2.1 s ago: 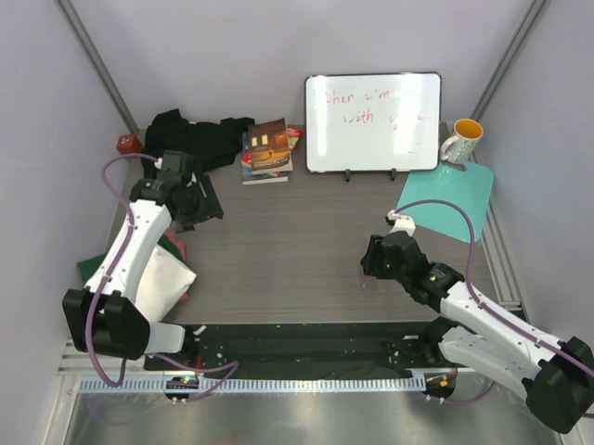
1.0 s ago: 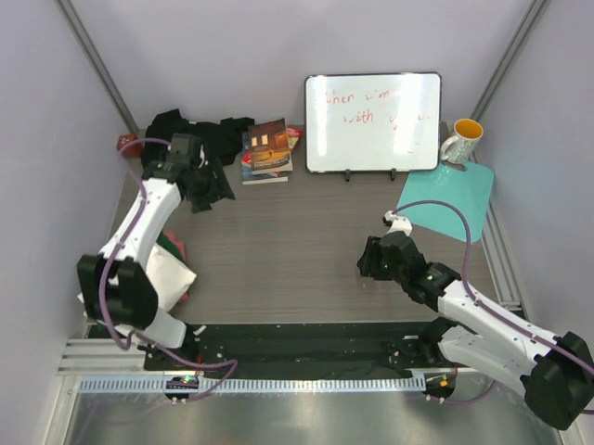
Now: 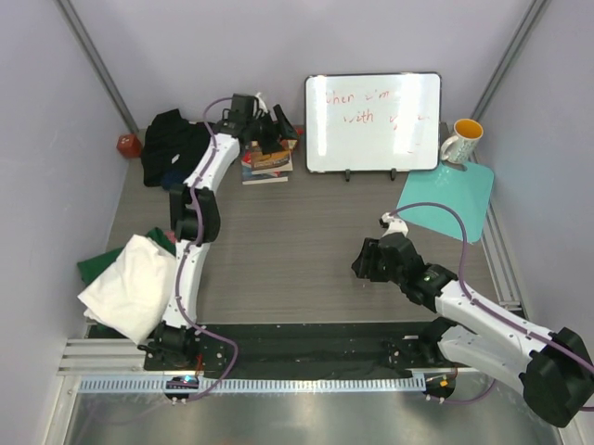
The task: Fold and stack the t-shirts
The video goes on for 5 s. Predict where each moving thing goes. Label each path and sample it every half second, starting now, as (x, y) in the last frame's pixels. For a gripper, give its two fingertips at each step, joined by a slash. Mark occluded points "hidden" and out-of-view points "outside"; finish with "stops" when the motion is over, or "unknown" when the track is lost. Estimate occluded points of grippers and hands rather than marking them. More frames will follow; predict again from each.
whiteboard with red writing: (373, 122) (373, 122) (373, 122) (373, 122) (374, 126) (371, 134) (354, 142) (345, 150) (351, 157) (354, 159) (357, 156)
robot's left gripper: (287, 148)/(302, 137) (306, 153)/(320, 143) (301, 156)/(315, 147) (311, 155)/(322, 147) (327, 164)/(327, 163) (326, 170)/(326, 170) (312, 187)/(313, 187) (312, 198)/(312, 197) (324, 211)/(325, 211) (320, 216)/(321, 216) (322, 206)/(323, 206)
robot's right gripper: (353, 266)/(367, 267) (351, 268)/(365, 269) (349, 269)/(363, 269) (349, 270)/(362, 271) (348, 270)/(362, 271) (349, 268)/(363, 269) (352, 251)/(365, 251) (355, 231)/(370, 231) (362, 230)/(377, 230) stops

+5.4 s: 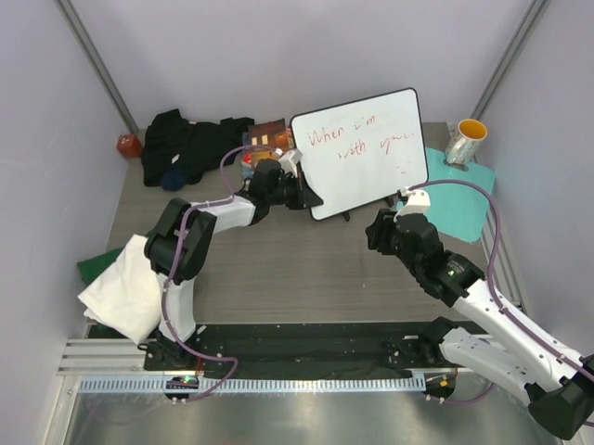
whiteboard with red writing: (359, 154) (362, 152) (357, 149) (350, 146) (346, 147) (347, 146) (341, 145) stops
robot's left gripper: (319, 203)/(321, 203) (319, 199)/(321, 199) (309, 194)/(313, 194) (300, 187)/(305, 187) (296, 201)/(302, 201) (304, 202)/(310, 202) (302, 205)/(308, 205) (301, 223)/(301, 223) (301, 223)/(301, 223) (284, 234)/(289, 234) (264, 236)/(277, 237)
robot's right gripper: (368, 230)/(384, 230) (368, 230)/(385, 230) (368, 232)/(385, 232) (366, 236)/(383, 236) (366, 236)/(383, 236) (369, 232)/(388, 233) (378, 211)/(399, 214) (381, 205)/(402, 208) (382, 205)/(403, 208) (375, 207)/(398, 210) (387, 177)/(409, 184)

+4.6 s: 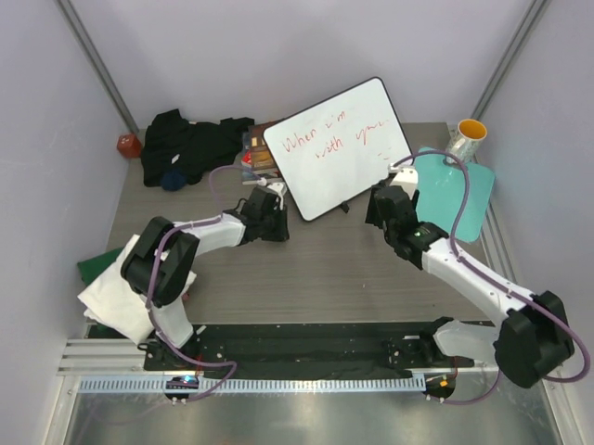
robot's left gripper: (282, 235)/(288, 235) (264, 236)/(277, 237) (261, 238)/(275, 238) (262, 237)/(275, 237) (261, 236)/(274, 236) (256, 229)/(270, 228) (255, 229)/(269, 228) (255, 230)/(269, 228) (254, 229)/(271, 227) (260, 215)/(277, 213) (266, 213)/(282, 211)
robot's right gripper: (374, 208)/(397, 211) (388, 174)/(410, 180) (393, 155)/(413, 163) (407, 140)/(424, 151) (402, 142)/(417, 153) (402, 140)/(412, 149) (401, 141)/(412, 150) (402, 141)/(414, 151) (402, 144)/(412, 152) (397, 159)/(404, 166) (397, 159)/(402, 164)

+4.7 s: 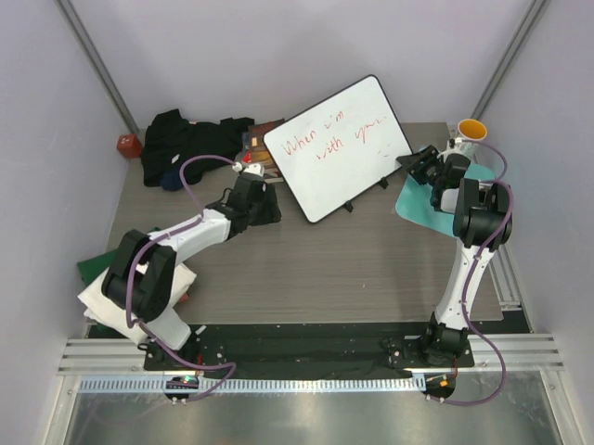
robot's left gripper: (262, 215)/(279, 213) (268, 209)/(284, 206) (275, 200)/(291, 198) (285, 203)/(294, 202) (283, 197)/(287, 196) (283, 193)/(285, 193) (282, 192)/(283, 192) (279, 188)/(279, 188) (278, 187)/(278, 187) (272, 184)/(272, 184) (277, 187)/(277, 187)
robot's right gripper: (397, 159)/(403, 165) (398, 161)/(401, 165) (396, 165)/(399, 169) (397, 167)/(399, 170) (397, 179)/(399, 182) (402, 177)/(406, 180) (408, 143)/(418, 149) (409, 148)/(420, 155) (401, 147)/(407, 151) (407, 155)/(407, 155) (398, 174)/(398, 174)

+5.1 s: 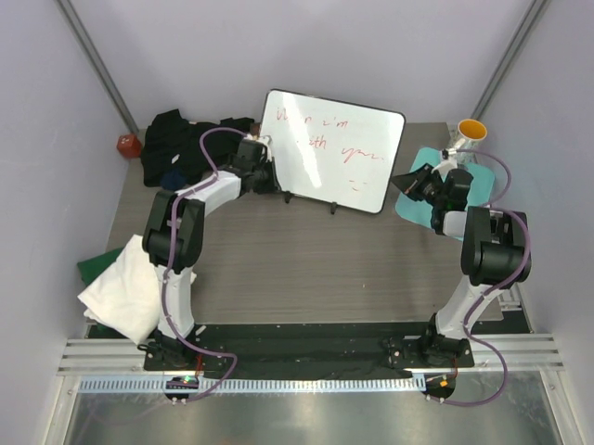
whiteboard with red writing: (329, 151) (329, 151) (329, 151) (328, 151) (323, 148) (326, 152) (340, 161) (354, 169) (360, 174) (392, 176) (411, 178)
brown and orange book: (269, 146) (269, 146) (269, 146) (269, 146) hidden hidden (278, 139) (283, 136) (292, 136) (308, 138) (317, 136)
robot's left gripper: (280, 188)/(280, 188) (282, 192)/(282, 192) (282, 194)/(282, 194) (282, 194)/(282, 194) (278, 194)/(278, 194) (277, 196)/(277, 196) (282, 197)/(282, 197) (280, 187)/(284, 187) (277, 174)/(284, 173) (283, 181)/(291, 180) (289, 184)/(297, 183)
robot's right gripper: (391, 179)/(391, 179) (379, 185)/(383, 187) (382, 179)/(391, 182) (384, 170)/(393, 174) (373, 158)/(373, 158) (375, 172)/(376, 173) (386, 187)/(388, 188) (397, 198)/(400, 200) (406, 206)/(411, 209) (430, 215)/(434, 219) (438, 221)/(443, 225)

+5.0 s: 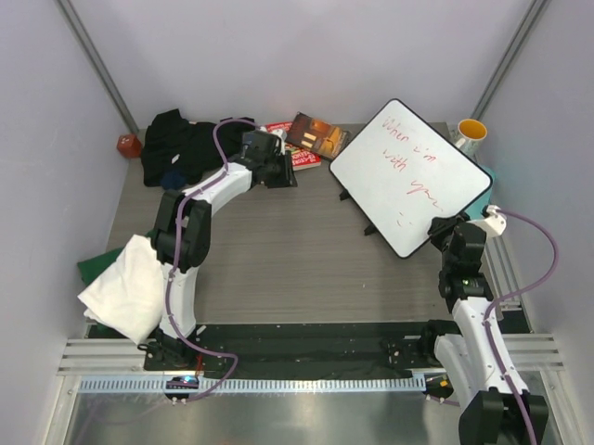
whiteboard with red writing: (411, 178) (424, 182) (447, 185) (459, 188) stops
robot's right gripper: (438, 221)/(443, 225) (448, 230)/(453, 235) (462, 237)/(466, 243) (470, 241)/(473, 247) (482, 265)/(482, 265) (483, 264)/(486, 271) (492, 263)/(498, 282) (509, 255)/(513, 272) (487, 233)/(487, 233) (428, 217)/(428, 217) (378, 207)/(378, 207)

